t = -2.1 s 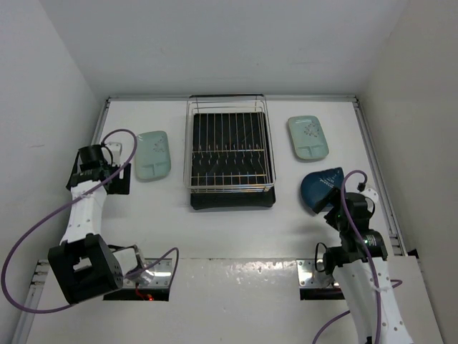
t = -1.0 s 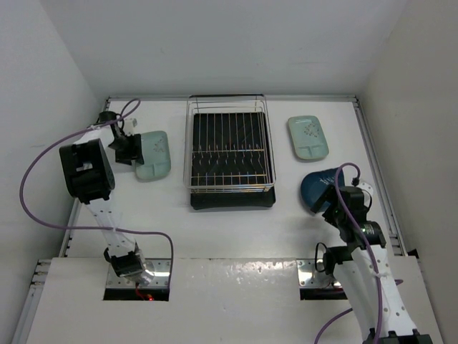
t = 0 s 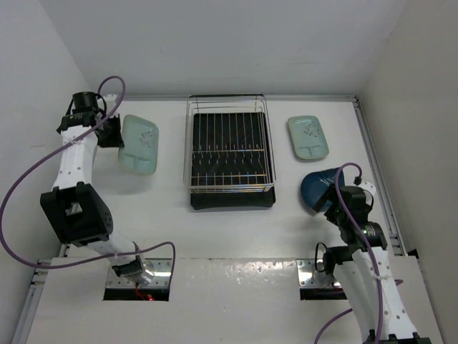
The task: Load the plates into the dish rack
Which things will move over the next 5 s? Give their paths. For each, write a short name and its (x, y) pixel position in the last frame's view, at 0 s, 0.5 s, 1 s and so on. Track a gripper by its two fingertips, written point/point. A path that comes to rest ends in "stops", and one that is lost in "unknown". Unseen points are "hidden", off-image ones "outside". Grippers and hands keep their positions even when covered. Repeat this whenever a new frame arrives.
light green rectangular plate: (139, 145) (153, 140) (189, 146) (201, 147) (210, 150) (211, 152) (214, 155) (214, 152) (218, 148) (211, 141) (200, 137)
robot's left gripper: (122, 145)/(123, 145) (140, 130)/(140, 130) (177, 133)/(177, 133) (193, 131)/(193, 131) (203, 134)/(203, 134) (204, 134)/(204, 134) (213, 140)/(213, 140) (215, 137)/(221, 144) (206, 111)/(227, 129) (159, 105)/(185, 115) (162, 133)/(183, 140)
robot's right gripper: (318, 202)/(340, 216) (320, 193)/(341, 204) (262, 110)/(281, 117) (211, 100)/(229, 112) (205, 115)/(220, 128) (205, 121)/(214, 130) (214, 134)/(214, 134) (217, 131)/(217, 131) (225, 131)/(225, 131) (217, 125)/(217, 125) (203, 122)/(203, 122)

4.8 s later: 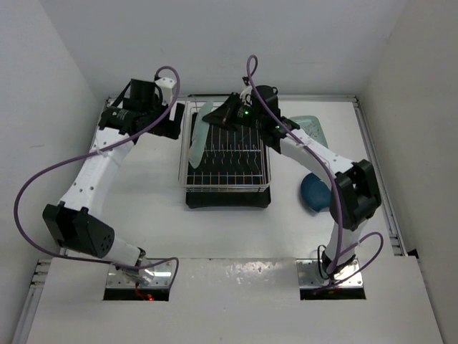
light green rectangular plate: (200, 135) (199, 142) (200, 140) (203, 139) stops
robot's left gripper: (157, 124)/(180, 131) (162, 134)/(183, 141) (163, 133)/(184, 140) (163, 134)/(184, 141) (163, 134)/(184, 141) (164, 134)/(185, 141) (163, 134)/(184, 141) (164, 134)/(185, 141) (167, 151)/(186, 157) (172, 159)/(185, 163) (174, 161)/(186, 165)
robot's right gripper: (205, 117)/(205, 117) (203, 127)/(203, 127) (205, 123)/(205, 123) (202, 118)/(202, 118) (206, 128)/(206, 128) (204, 129)/(207, 131) (196, 126)/(208, 129) (203, 135)/(213, 137) (199, 152)/(203, 153) (199, 155)/(200, 155) (200, 149)/(200, 149)

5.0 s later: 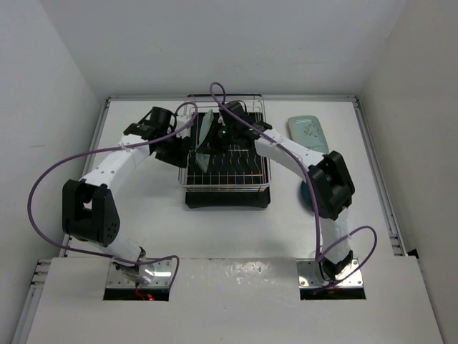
light green rectangular plate: (205, 140) (205, 143) (206, 145) (206, 147) (206, 150) stops
robot's left gripper: (174, 161)/(186, 165) (174, 161)/(186, 165) (174, 161)/(187, 166) (174, 161)/(186, 166) (174, 161)/(186, 166) (173, 161)/(187, 166) (172, 160)/(188, 166) (170, 146)/(187, 152) (163, 134)/(182, 141) (154, 139)/(173, 145) (153, 141)/(171, 146)
robot's right gripper: (200, 150)/(200, 150) (202, 148)/(202, 148) (203, 150)/(203, 150) (203, 152)/(203, 152) (204, 154)/(204, 154) (205, 156)/(205, 156) (198, 149)/(202, 151) (219, 125)/(234, 130) (299, 128)/(312, 129) (296, 147)/(306, 146) (298, 149)/(300, 148)

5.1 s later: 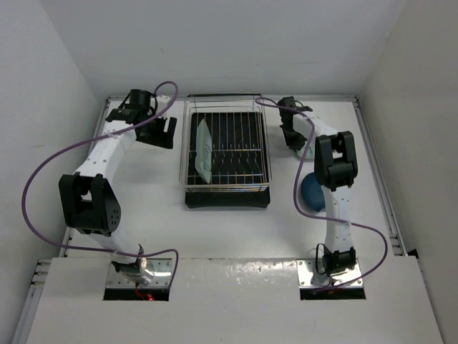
light green rectangular plate: (310, 138) (316, 151) (314, 156) (313, 153) (311, 149) (310, 139) (264, 128) (232, 138) (229, 142) (228, 143) (224, 144)
robot's left gripper: (153, 141)/(171, 146) (152, 141)/(170, 145) (152, 141)/(170, 145) (149, 141)/(168, 145) (149, 141)/(168, 145) (148, 140)/(167, 144) (148, 138)/(167, 142) (144, 139)/(163, 142) stops
robot's right gripper: (299, 149)/(300, 149) (300, 167)/(305, 166) (293, 158)/(303, 155) (304, 159)/(304, 159) (305, 139)/(305, 139) (308, 134)/(308, 134) (273, 108)/(273, 108) (223, 133)/(223, 133) (230, 131)/(230, 131) stops

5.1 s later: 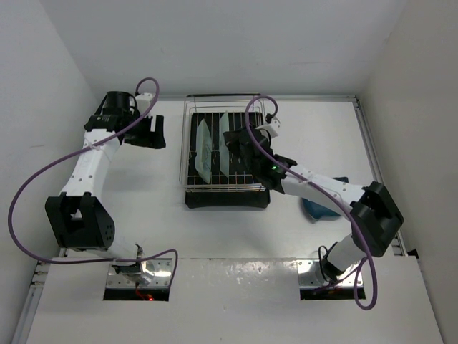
light green rectangular plate: (225, 144) (216, 139) (216, 142) (219, 143) (219, 147) (219, 149) (220, 150) stops
robot's right gripper: (227, 132)/(227, 132) (219, 126)/(219, 126) (219, 130)/(219, 130) (222, 132)/(222, 132) (219, 140)/(219, 140) (214, 137)/(217, 139) (213, 139)/(219, 142) (217, 151)/(221, 153) (216, 156)/(216, 156) (208, 153)/(229, 160) (295, 134)/(317, 146)

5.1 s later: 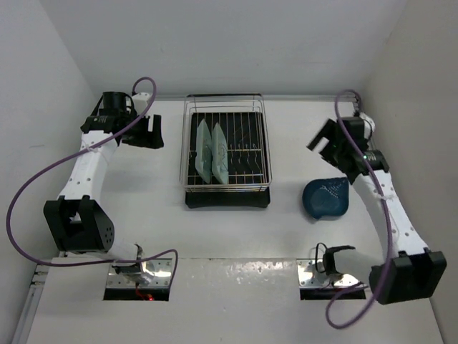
dark blue leaf-shaped plate: (326, 198) (326, 198) (327, 198) (335, 199) (324, 185) (318, 169) (285, 140) (241, 141) (236, 136) (236, 144) (237, 147)
robot's right gripper: (311, 144)/(333, 159) (304, 181)/(327, 190) (303, 196)/(319, 198) (322, 202)/(322, 202) (317, 174)/(317, 174) (315, 164)/(316, 164) (283, 125)/(283, 125) (233, 132)/(234, 132) (230, 123)/(230, 123) (232, 129)/(232, 129) (236, 133)/(236, 133)

